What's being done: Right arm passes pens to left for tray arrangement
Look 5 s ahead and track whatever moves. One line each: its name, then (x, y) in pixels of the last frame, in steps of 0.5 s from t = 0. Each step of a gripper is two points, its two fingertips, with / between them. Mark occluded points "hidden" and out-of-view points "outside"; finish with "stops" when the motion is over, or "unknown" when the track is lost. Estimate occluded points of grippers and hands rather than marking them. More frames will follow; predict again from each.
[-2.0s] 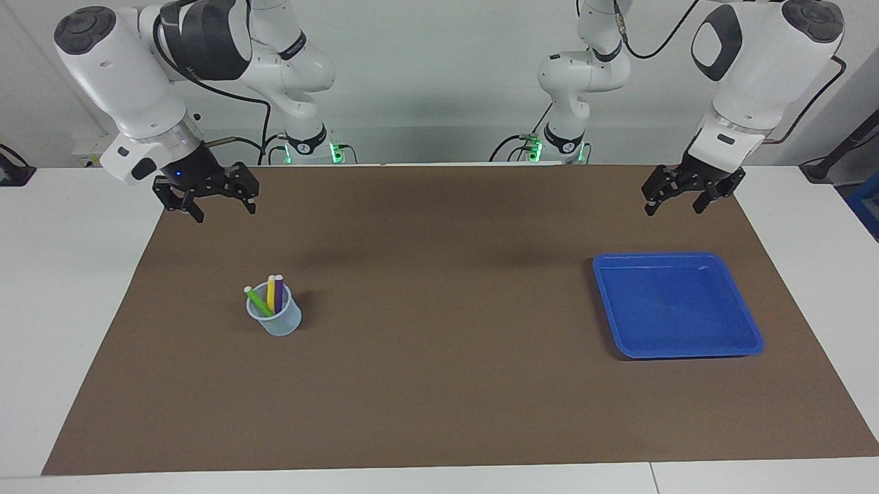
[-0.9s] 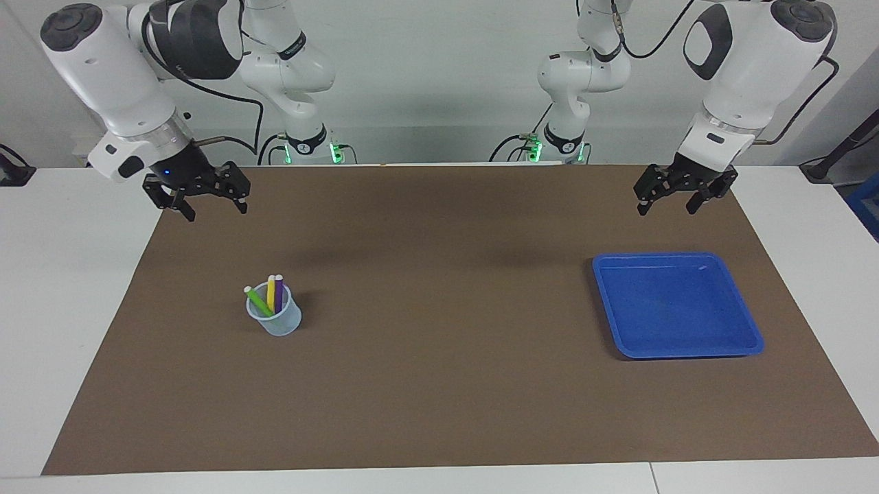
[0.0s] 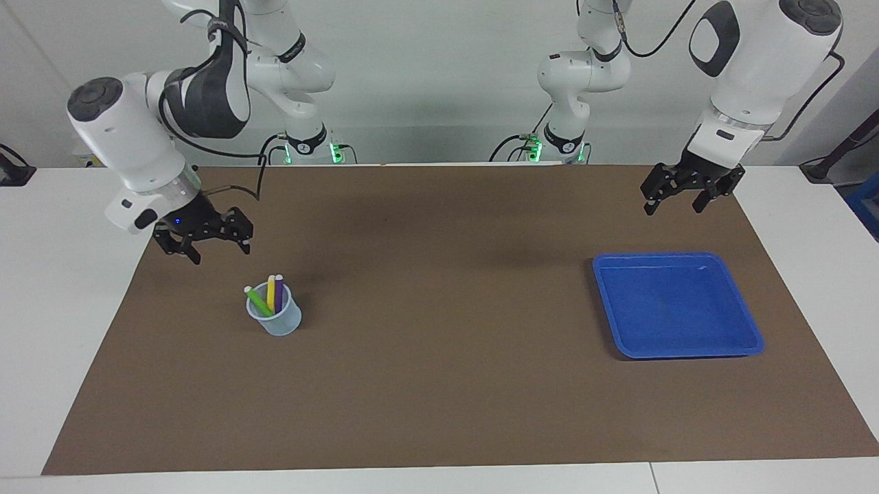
green pen: (262, 307) (262, 307) (262, 307) (262, 307) (263, 307) (258, 302) (250, 272) (291, 248) (370, 245) (430, 242) (464, 229)
robot's left gripper: (652, 211)/(696, 209) (652, 210)/(697, 208) (650, 210)/(695, 208) (650, 210)/(695, 208) (650, 210)/(696, 208) (651, 210)/(696, 208) (651, 210)/(696, 208) (651, 210)/(696, 208) (646, 208)/(691, 205) (638, 211)/(677, 201) (598, 214)/(621, 194)
robot's right gripper: (200, 259)/(246, 250) (224, 298)/(265, 289) (240, 296)/(268, 291) (246, 295)/(263, 292) (249, 294)/(259, 292) (246, 289)/(254, 288) (232, 251)/(241, 250) (274, 224)/(282, 222) (357, 221)/(364, 221) (417, 215)/(423, 216) (454, 202)/(460, 203)

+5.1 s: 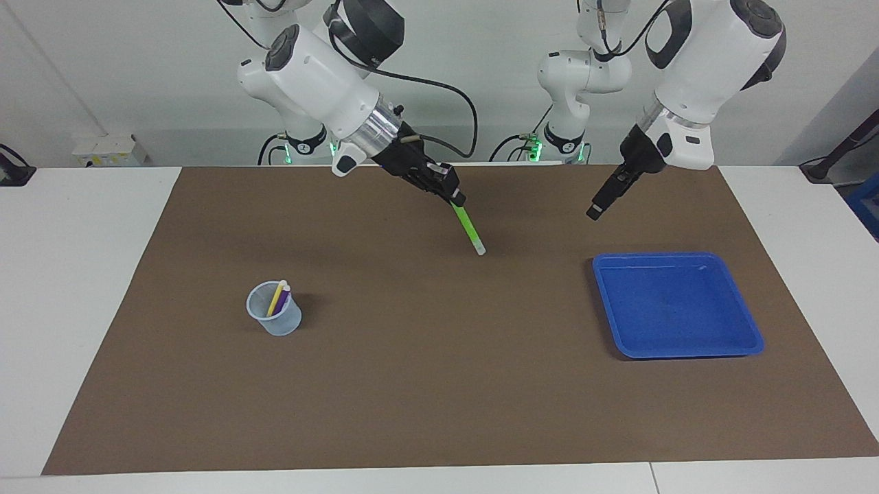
green pen: (468, 228) (472, 225) (472, 225) (472, 225) (472, 225) (472, 225) (471, 225) (470, 223) (470, 222) (467, 221) (501, 221)
robot's left gripper: (595, 216)/(616, 195) (545, 223)/(548, 196) (495, 221)/(489, 195) (489, 232)/(474, 206) (480, 229)/(463, 203) (478, 230)/(463, 208) (474, 232)/(462, 214) (470, 230)/(465, 223) (469, 229)/(465, 224) (467, 227)/(465, 222) (500, 230)/(501, 225)
robot's right gripper: (455, 202)/(461, 203) (460, 198)/(466, 199) (461, 198)/(466, 200) (460, 199)/(466, 200) (460, 199)/(465, 200) (459, 199)/(465, 201) (459, 199)/(465, 200) (458, 198)/(464, 199) (457, 199)/(463, 200) (445, 195)/(469, 200) (377, 205)/(408, 206)

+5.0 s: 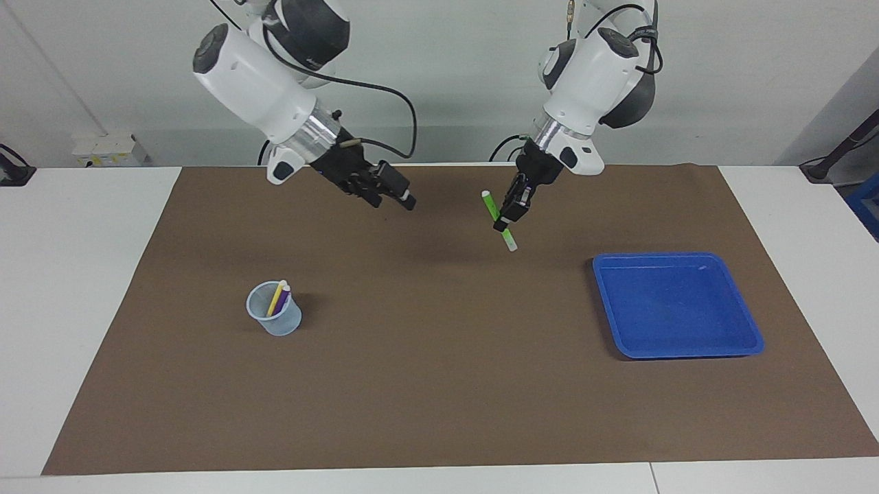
green pen: (500, 221) (572, 227) (657, 240) (683, 268) (707, 297) (719, 315) (714, 316) stops
purple pen: (277, 307) (277, 307) (277, 307) (277, 307) (277, 307) (277, 307) (276, 307) (275, 307) (282, 295) (295, 276) (309, 256)
robot's left gripper: (500, 230)/(500, 225) (571, 235)/(575, 232) (655, 239)/(662, 237) (701, 272)/(709, 271) (726, 308)/(733, 307) (715, 316)/(722, 315) (708, 318)/(715, 317) (703, 318)/(722, 317) (717, 313)/(746, 311) (677, 318)/(699, 309) (631, 292)/(647, 277)
robot's right gripper: (379, 204)/(410, 206) (287, 233)/(328, 230) (264, 271)/(306, 259) (261, 294)/(293, 280) (268, 300)/(295, 288) (271, 301)/(291, 293) (273, 303)/(289, 296) (274, 303)/(283, 299) (264, 295)/(272, 292) (257, 269)/(267, 266) (294, 248)/(303, 245)

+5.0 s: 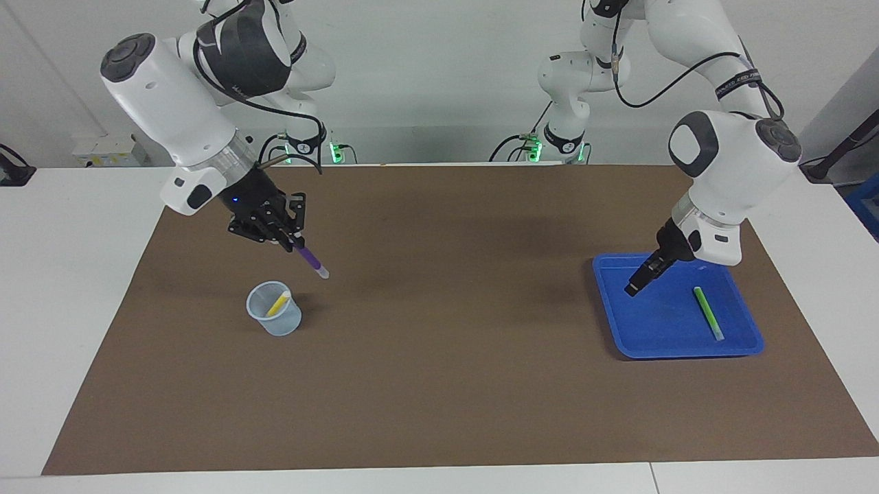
purple pen: (308, 257) (383, 245) (435, 237) (448, 236) (448, 237) (448, 237) (448, 236) (450, 236) (453, 237) (467, 234) (511, 235)
robot's left gripper: (631, 292)/(647, 278) (554, 267)/(566, 248) (485, 250)/(489, 223) (465, 246)/(456, 216) (441, 241)/(432, 214) (446, 243)/(438, 222) (446, 240)/(443, 234) (446, 241)/(444, 234) (450, 242)/(449, 236) (456, 235)/(457, 230) (502, 235)/(506, 231)
robot's right gripper: (294, 248)/(303, 245) (358, 237)/(366, 237) (418, 223)/(424, 224) (426, 226)/(433, 227) (426, 227)/(432, 228) (426, 227)/(432, 229) (425, 228)/(432, 229) (426, 228)/(432, 229) (421, 227)/(434, 230) (358, 232)/(396, 231) (289, 253)/(332, 244)

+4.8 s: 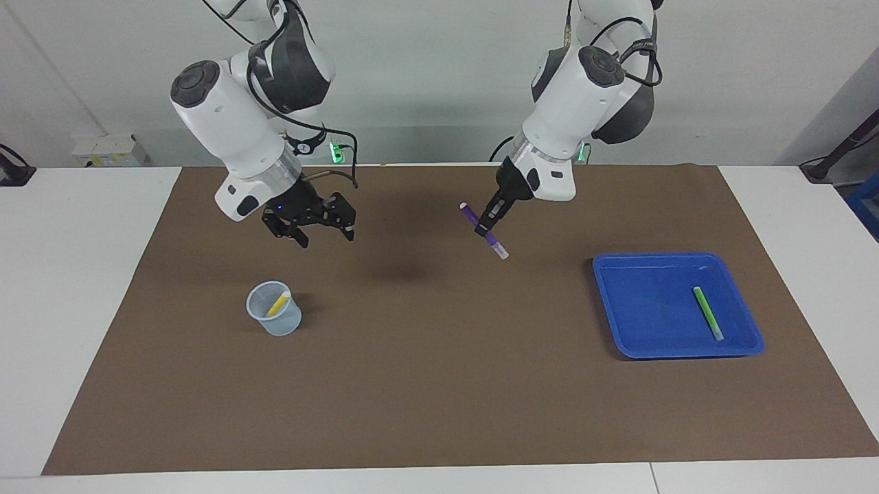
purple pen: (483, 231) (549, 240) (622, 247) (668, 273) (679, 303) (677, 314) (674, 314) stops
yellow pen: (276, 307) (276, 307) (276, 307) (276, 307) (276, 307) (276, 307) (277, 306) (270, 302) (264, 279) (276, 242) (355, 237)
robot's left gripper: (480, 234)/(483, 229) (545, 242)/(550, 239) (618, 247)/(624, 245) (665, 268)/(672, 268) (684, 303)/(690, 303) (671, 309)/(678, 309) (671, 311)/(677, 311) (668, 311)/(677, 311) (669, 310)/(685, 309) (686, 300)/(702, 296) (642, 268)/(662, 251)
robot's right gripper: (309, 244)/(351, 237) (269, 271)/(312, 261) (265, 292)/(302, 281) (274, 304)/(303, 295) (275, 304)/(298, 296) (274, 303)/(296, 296) (274, 302)/(290, 297) (261, 295)/(270, 292) (251, 279)/(261, 276) (263, 226)/(274, 223) (344, 228)/(352, 226)

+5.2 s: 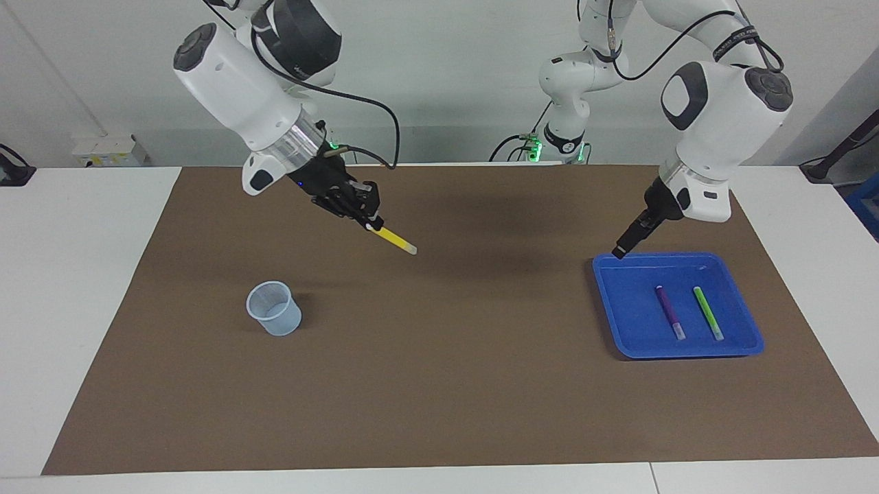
yellow pen: (391, 237) (441, 232) (473, 233) (474, 235) (474, 235) (474, 235) (474, 234) (479, 234) (506, 237) (533, 240) (569, 244)
robot's left gripper: (618, 255)/(638, 234) (573, 241)/(574, 211) (511, 230)/(494, 197) (489, 240)/(469, 211) (492, 247)/(466, 221) (477, 250)/(456, 227) (476, 246)/(460, 226) (473, 243)/(469, 237) (471, 241)/(468, 236) (498, 240)/(499, 236) (565, 251)/(569, 248)
robot's right gripper: (375, 226)/(383, 226) (420, 219)/(426, 220) (454, 221)/(459, 223) (453, 222)/(459, 225) (453, 222)/(458, 225) (453, 222)/(458, 225) (453, 222)/(458, 225) (452, 222)/(458, 224) (448, 222)/(458, 226) (388, 221)/(414, 231) (272, 215)/(307, 222)

